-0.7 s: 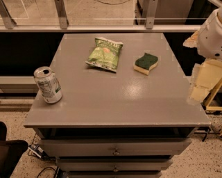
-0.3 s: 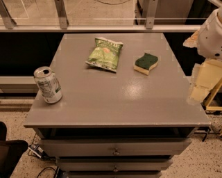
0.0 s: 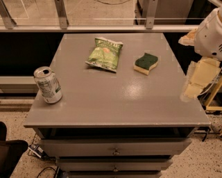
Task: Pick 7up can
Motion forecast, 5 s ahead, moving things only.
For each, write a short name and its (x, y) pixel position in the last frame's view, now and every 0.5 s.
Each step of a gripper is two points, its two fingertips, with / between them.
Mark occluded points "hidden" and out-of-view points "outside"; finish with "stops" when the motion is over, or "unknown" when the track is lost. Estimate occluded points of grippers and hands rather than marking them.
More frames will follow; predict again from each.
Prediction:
robot gripper: (184, 99)/(179, 42) (159, 90)/(163, 32) (136, 83)/(146, 28) (115, 76)/(129, 27) (108, 74)/(124, 26) (91, 82)/(108, 39) (77, 89)/(94, 48) (64, 95)/(81, 54) (51, 101)/(67, 61) (40, 102)/(54, 66) (34, 95)/(44, 74)

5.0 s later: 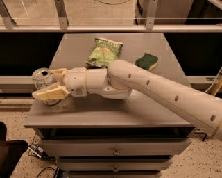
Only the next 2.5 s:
silver 7up can: (47, 87) (46, 87) (45, 86) (43, 83) (37, 72) (33, 62)
robot gripper: (34, 95)/(44, 74) (34, 92)/(43, 75) (32, 90)/(41, 74) (30, 88)/(39, 71) (25, 78)/(34, 59) (20, 70)/(29, 48)

